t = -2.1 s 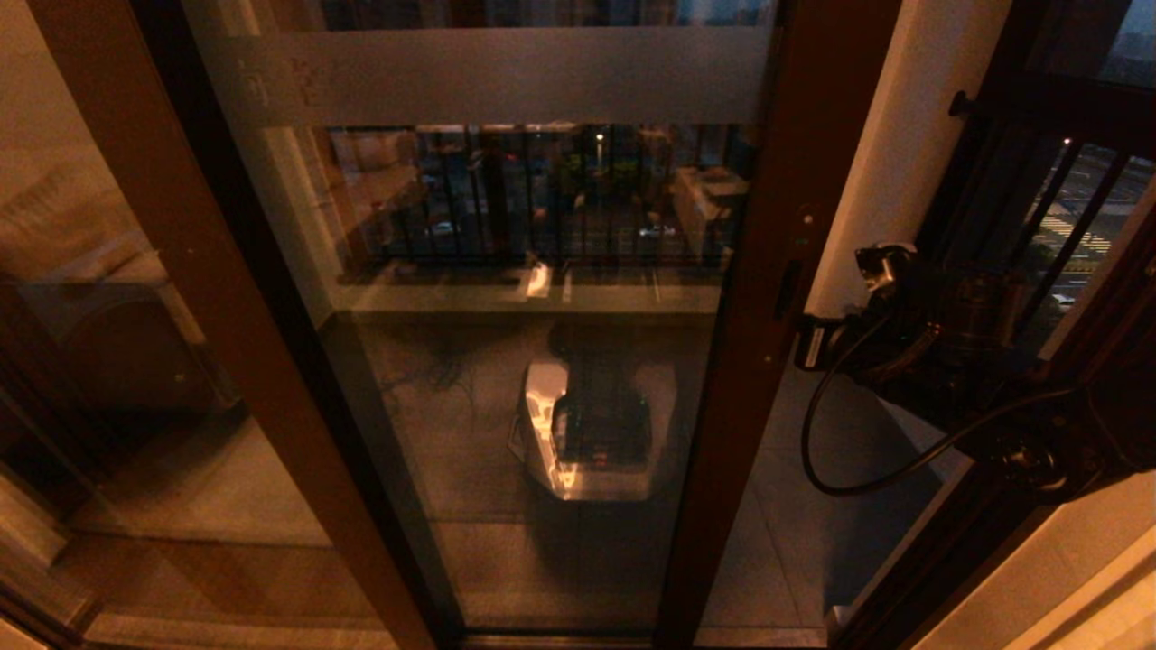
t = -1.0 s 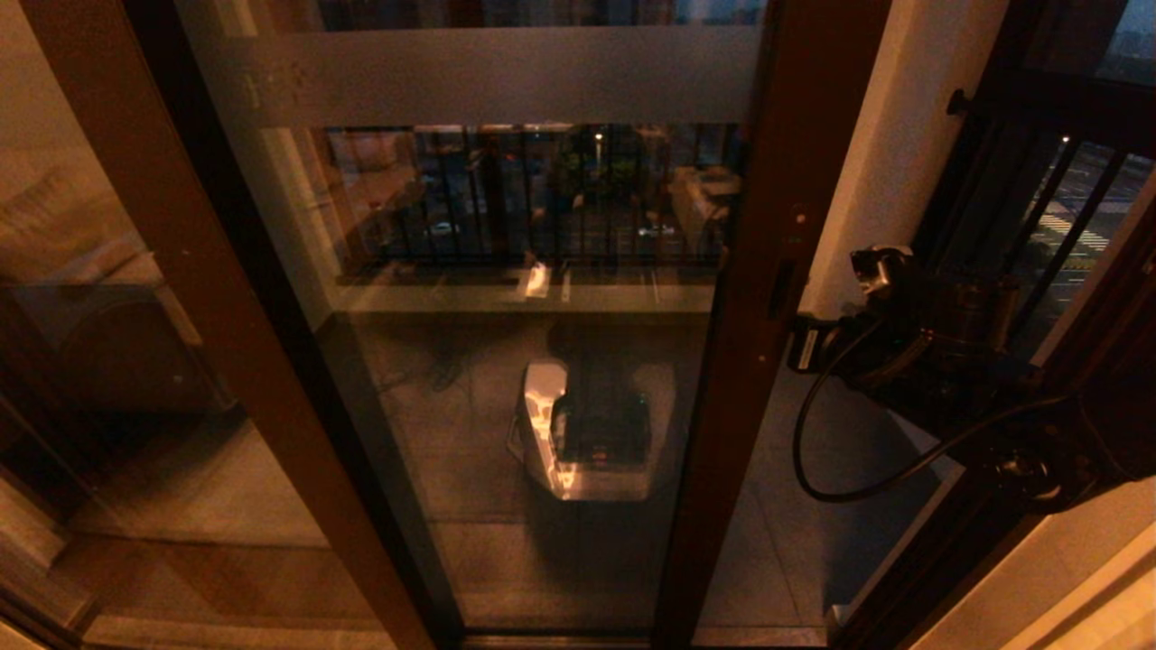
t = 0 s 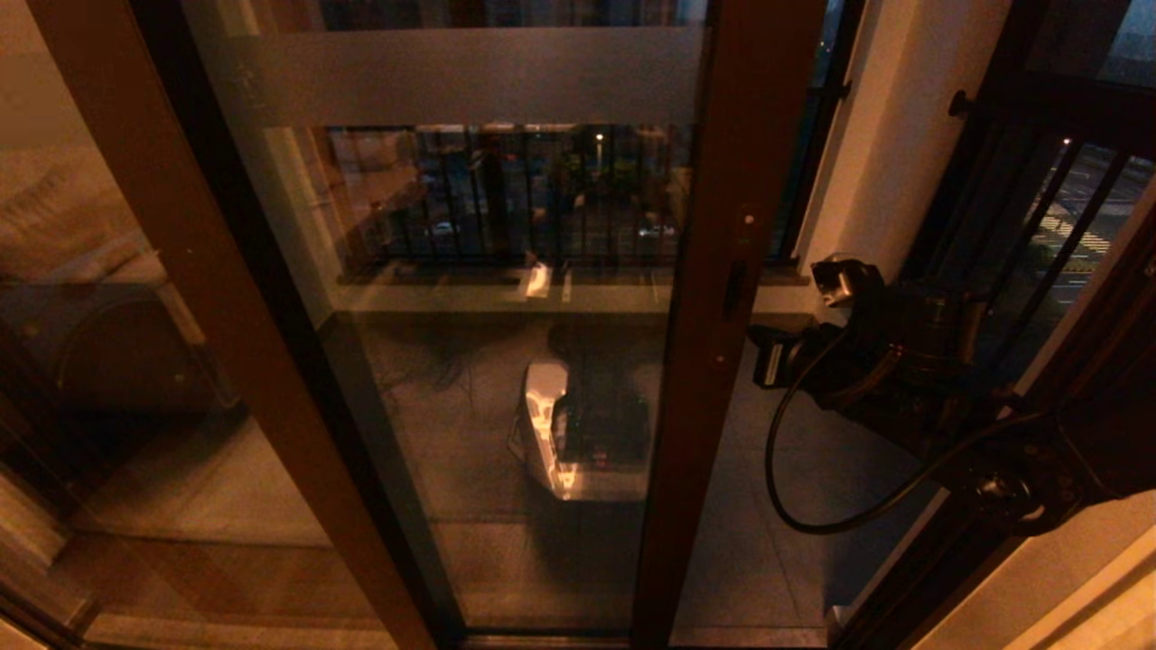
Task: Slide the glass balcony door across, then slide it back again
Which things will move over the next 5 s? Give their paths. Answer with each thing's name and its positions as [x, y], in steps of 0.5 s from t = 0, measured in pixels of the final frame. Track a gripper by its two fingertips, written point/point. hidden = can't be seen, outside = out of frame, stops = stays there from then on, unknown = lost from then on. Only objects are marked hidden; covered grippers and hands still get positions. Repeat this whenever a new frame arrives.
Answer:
right gripper: [748, 332]/[773, 339] [739, 337]/[765, 345] [730, 342]/[756, 350] [751, 340]/[789, 341] [800, 325]/[856, 314] outside outside outside outside outside outside

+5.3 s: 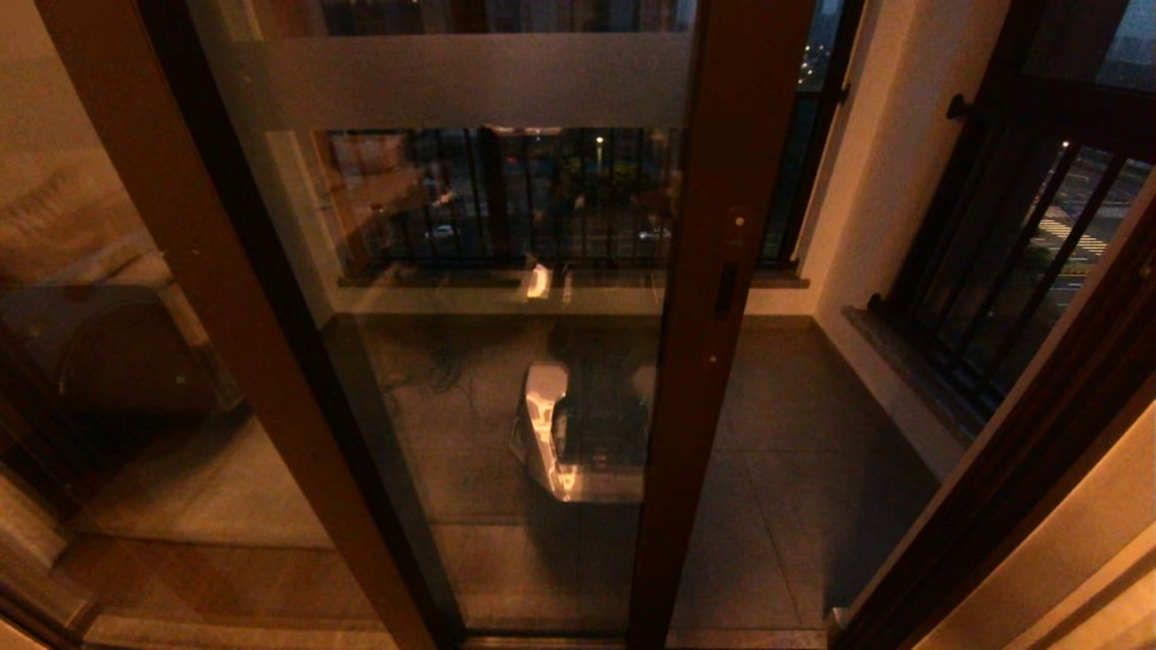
left gripper: outside outside outside [698, 304]/[602, 289] [736, 318]/[642, 298] [774, 331]/[681, 307] [810, 344]/[717, 315] [810, 348]/[723, 321] [796, 347]/[714, 322] [786, 341]/[705, 317] [772, 329]/[692, 308]

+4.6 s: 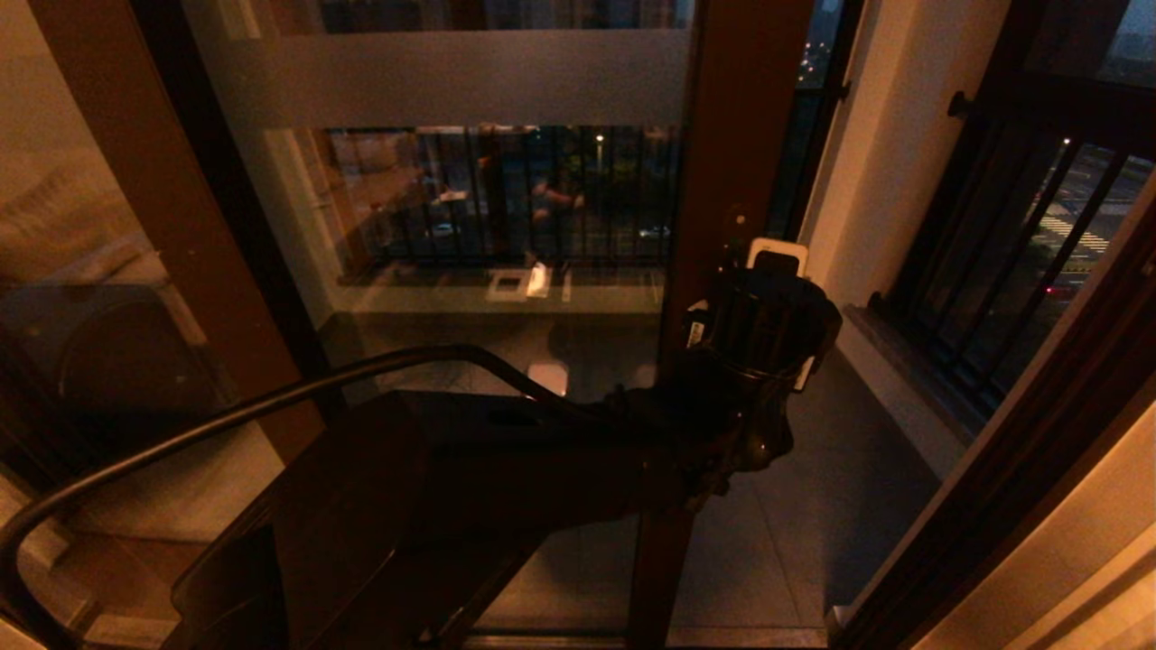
brown-framed sliding glass door: [468, 298] [468, 298] [468, 298] [468, 298] [468, 298] [468, 298] [468, 298] [464, 299] [457, 300] [440, 300] [412, 300]
left gripper: [784, 339]/[703, 316] [769, 327]/[689, 307] [759, 327]/[679, 305] [822, 346]/[729, 321] [811, 343]/[730, 318] [775, 345]/[722, 326] [758, 344]/[722, 330] [752, 341]/[718, 328] [746, 338]/[712, 325] [734, 326]/[697, 314] [708, 315]/[670, 304]

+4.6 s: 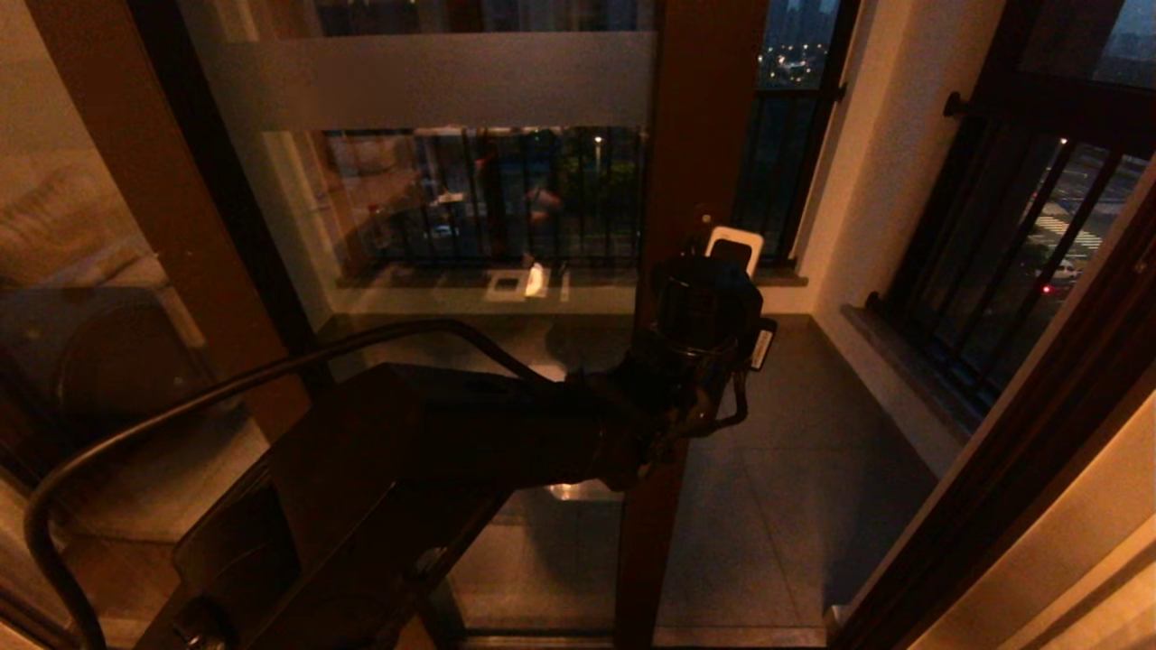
brown-framed sliding glass door: [437, 300] [405, 301] [374, 302] [344, 303] [332, 304] stops
left gripper: [732, 323]/[694, 312] [703, 313]/[665, 302] [674, 303]/[636, 291] [642, 297]/[606, 286] [620, 296]/[584, 286] [599, 296]/[565, 287] [591, 293]/[557, 284] [617, 317]/[572, 305] [651, 309]/[609, 298] [678, 292]/[642, 283] [639, 294]/[605, 285]

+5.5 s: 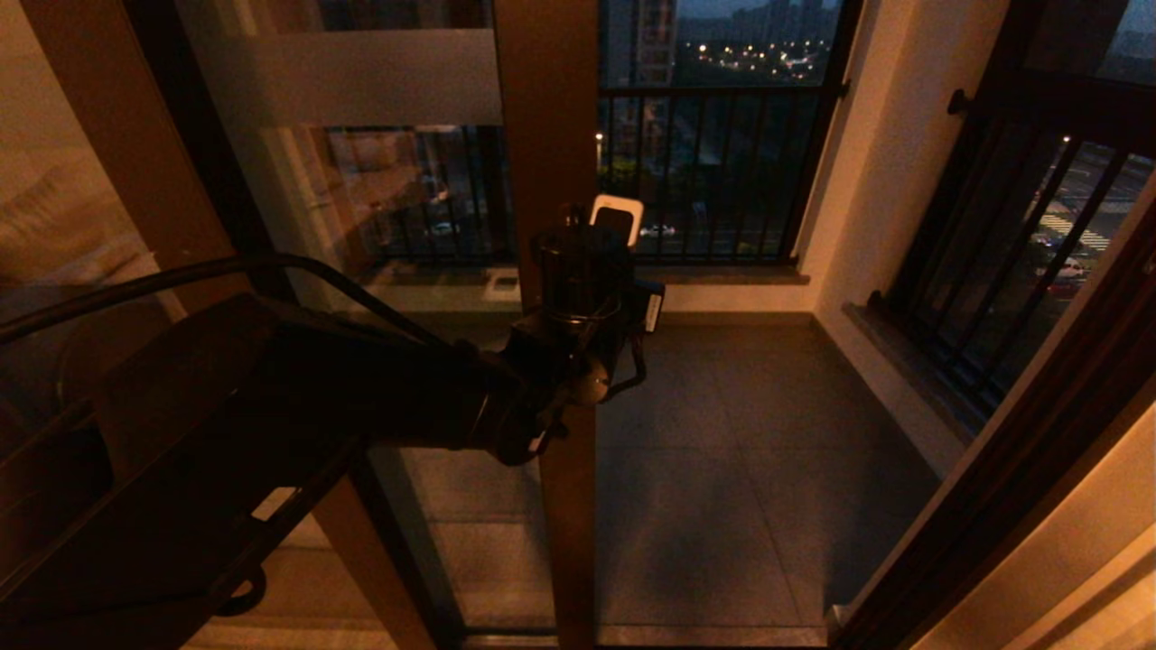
brown-framed sliding glass door: [321, 305] [313, 305] [287, 309] [263, 311] [238, 314] [214, 316] [199, 318] [184, 320] [168, 322] [154, 325] [154, 325]
left gripper: [625, 294]/[592, 285] [614, 295]/[581, 287] [585, 285]/[551, 278] [551, 287]/[518, 281] [516, 288]/[484, 283] [483, 289]/[452, 285] [464, 289]/[433, 286] [445, 289]/[415, 287] [428, 287]/[396, 285] [410, 285]/[369, 283] [360, 316]/[305, 312]

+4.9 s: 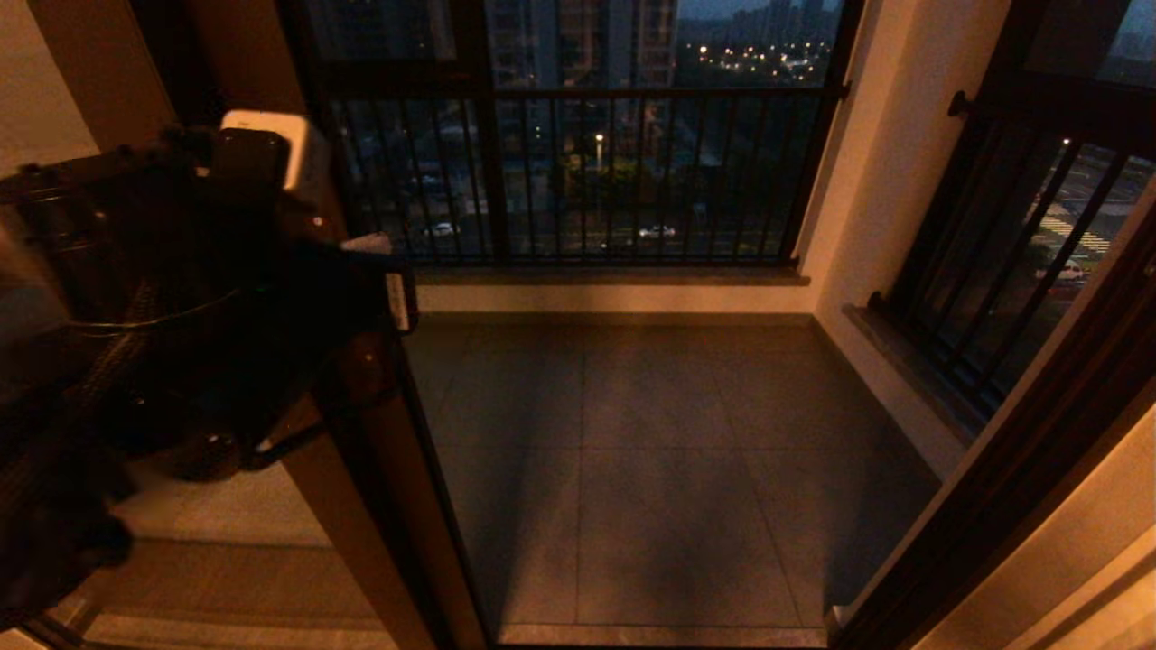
left gripper: [394, 292]/[340, 289] [322, 344]/[264, 339] [358, 325]/[302, 317] [392, 312]/[333, 298] [405, 301]/[337, 287] [418, 301]/[340, 287] [432, 306]/[342, 289] [440, 308]/[343, 289] [444, 306]/[344, 288] [450, 301]/[349, 286] [456, 296]/[354, 284]

